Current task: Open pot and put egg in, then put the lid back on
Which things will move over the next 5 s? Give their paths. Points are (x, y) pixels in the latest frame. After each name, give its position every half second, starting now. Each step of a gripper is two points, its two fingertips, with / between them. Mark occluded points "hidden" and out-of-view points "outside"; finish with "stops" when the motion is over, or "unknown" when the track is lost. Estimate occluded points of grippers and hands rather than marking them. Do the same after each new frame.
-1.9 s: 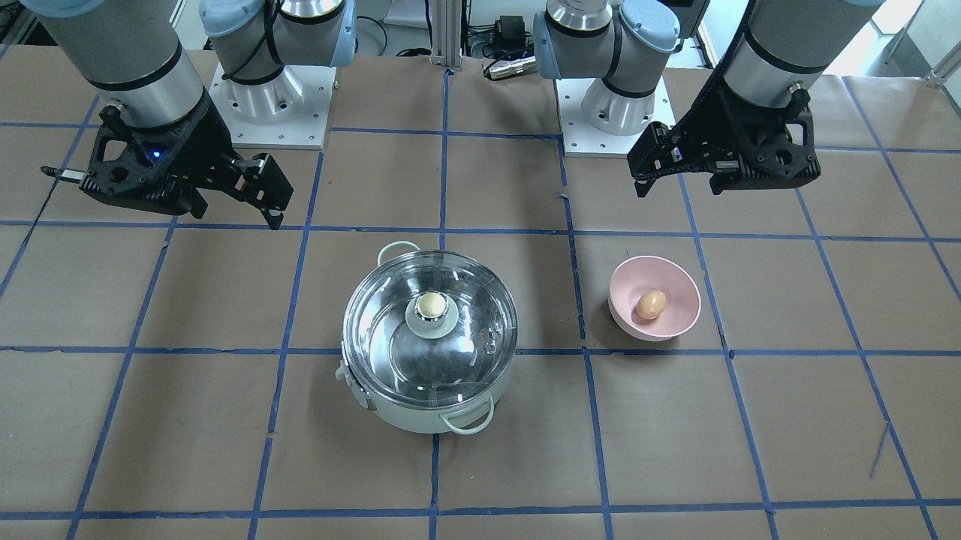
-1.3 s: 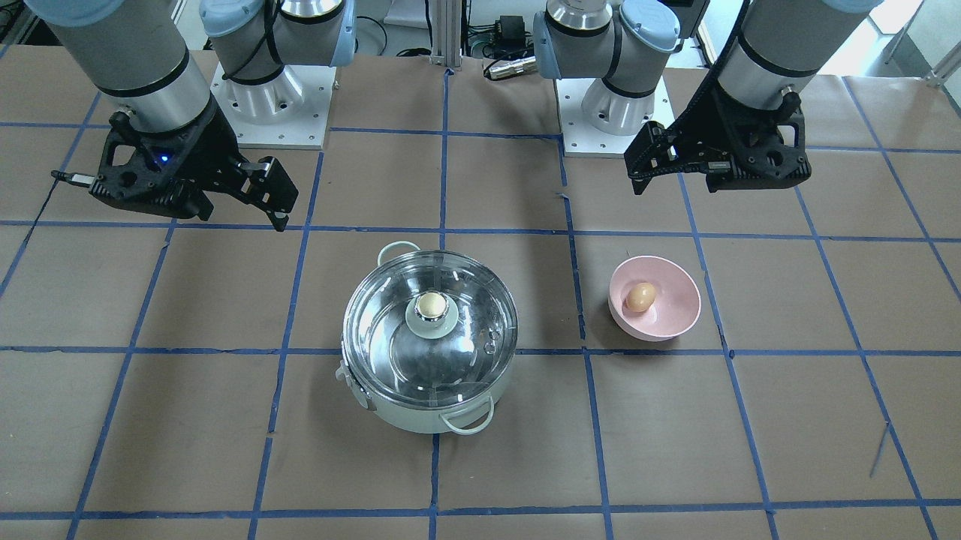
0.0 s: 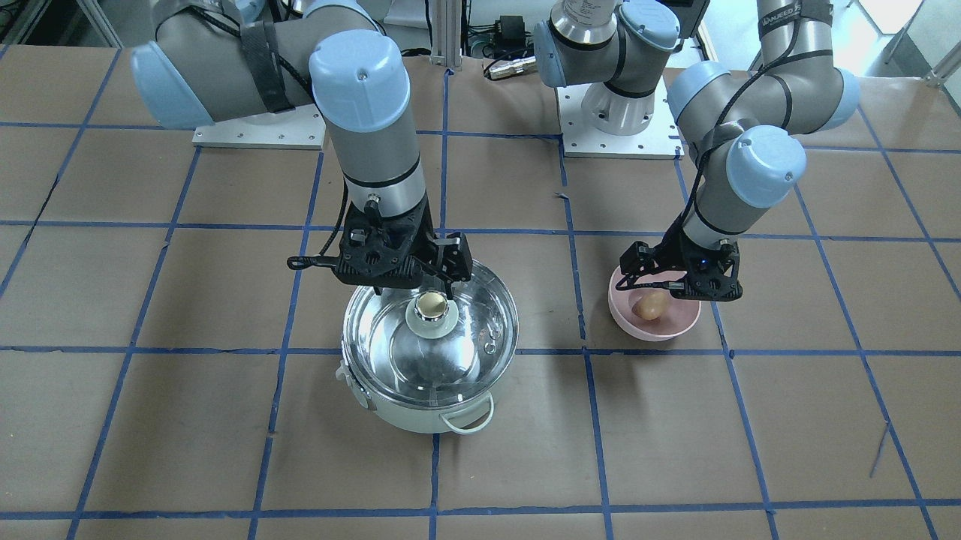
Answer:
glass pot lid: (431, 327) (431, 327) (432, 327) (431, 328) (422, 332) (330, 335) (286, 332) (255, 327) (243, 325) (246, 324) (251, 322)
robot's left gripper: (681, 285)/(629, 282) (681, 292)/(629, 289) (682, 300)/(631, 297) (683, 302)/(631, 298) (682, 309)/(630, 299) (680, 314)/(630, 297) (679, 318)/(631, 300) (675, 318)/(631, 302) (667, 318)/(635, 306) stops
robot's right gripper: (447, 294)/(382, 289) (463, 309)/(399, 306) (467, 310)/(404, 311) (453, 313)/(417, 314) (441, 311)/(405, 312) (354, 320)/(314, 320) (267, 315)/(227, 316) (256, 313)/(216, 313) (259, 311)/(219, 311) stops

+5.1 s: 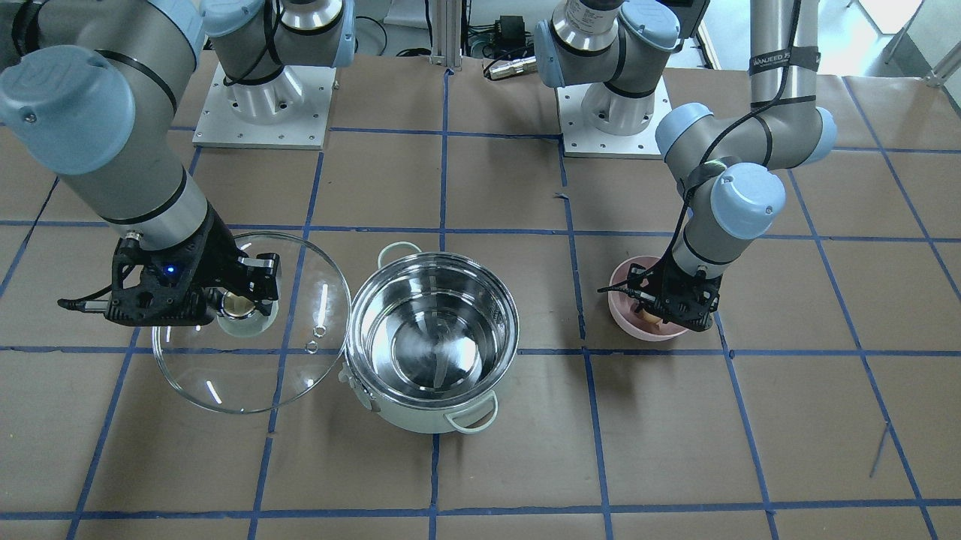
glass pot lid: (252, 321) (252, 321) (252, 321) (252, 321) (252, 321) (252, 321) (252, 321) (254, 320) (257, 320) (341, 317) (387, 321)
brown egg: (650, 315) (651, 303) (652, 291) (566, 304) (480, 316) (481, 324) (482, 332) stops
robot's left gripper: (661, 319)/(637, 310) (673, 319)/(647, 311) (664, 299)/(635, 292) (570, 292)/(539, 286) (496, 322)/(465, 317) (488, 328)/(458, 324) (498, 338)/(468, 334) (509, 333)/(462, 328) (626, 283)/(555, 280) (718, 185)/(643, 182) (709, 164)/(637, 161)
robot's right gripper: (265, 309)/(226, 309) (265, 308)/(227, 308) (265, 308)/(227, 309) (265, 308)/(227, 308) (265, 308)/(227, 308) (265, 308)/(226, 308) (265, 308)/(227, 308) (265, 308)/(226, 309) (273, 305)/(233, 305) (364, 297)/(325, 298) (428, 309)/(391, 310)

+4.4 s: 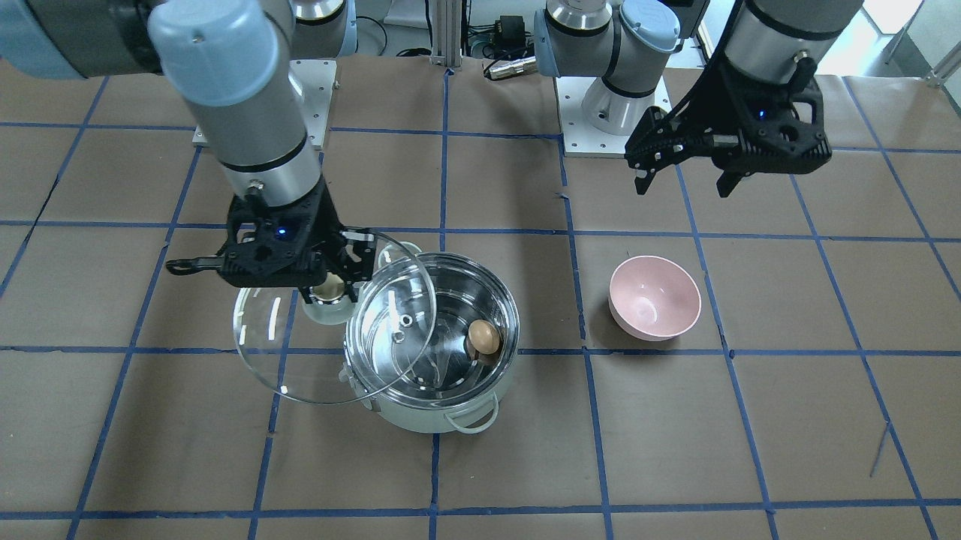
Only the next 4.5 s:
glass pot lid: (335, 316) (380, 320) (426, 324) (438, 326) stops
robot's left gripper: (713, 197)/(639, 194) (709, 165)/(637, 161) (707, 162)/(636, 159) stops
robot's right gripper: (347, 297)/(307, 298) (425, 307)/(387, 308) (450, 312)/(414, 313) (458, 309)/(423, 310) (456, 309)/(421, 310) (456, 309)/(419, 310) (457, 309)/(415, 310) (442, 319)/(394, 320) (330, 322)/(260, 318) (258, 265)/(180, 257)

